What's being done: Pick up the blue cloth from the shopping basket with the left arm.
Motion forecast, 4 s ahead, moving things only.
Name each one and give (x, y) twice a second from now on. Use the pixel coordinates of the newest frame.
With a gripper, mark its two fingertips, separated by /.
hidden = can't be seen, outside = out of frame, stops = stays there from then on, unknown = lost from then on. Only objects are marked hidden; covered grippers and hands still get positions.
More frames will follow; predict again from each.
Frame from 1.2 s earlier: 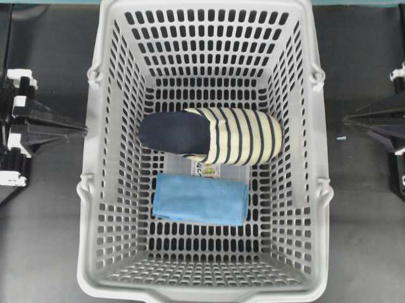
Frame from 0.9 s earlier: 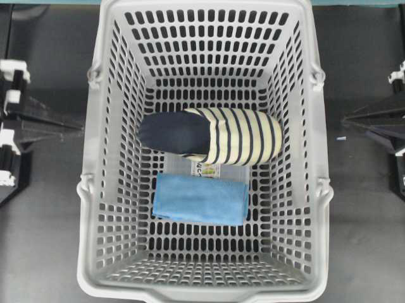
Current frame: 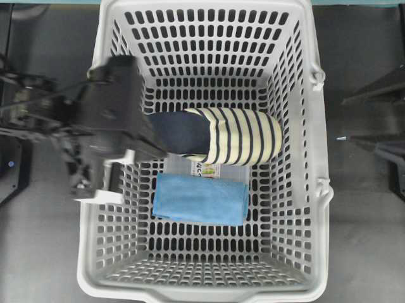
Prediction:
blue cloth: (200, 199) (200, 199) (200, 199) (200, 200) (201, 202) (211, 194) (208, 181) (212, 176) (216, 175)
robot's left gripper: (188, 151)/(187, 158) (220, 161)/(218, 211) (226, 182)/(224, 228) (223, 187)/(221, 229) (210, 200)/(210, 211) (236, 182)/(236, 196) (234, 169)/(233, 183) (238, 169)/(237, 183) (245, 169)/(244, 183)
robot's right gripper: (366, 145)/(359, 88) (366, 145)/(359, 88) (366, 145)/(359, 88) (364, 140)/(359, 83) (363, 140)/(358, 84) (366, 138)/(361, 82) (367, 139)/(362, 83) (372, 138)/(366, 82) (379, 137)/(373, 81)

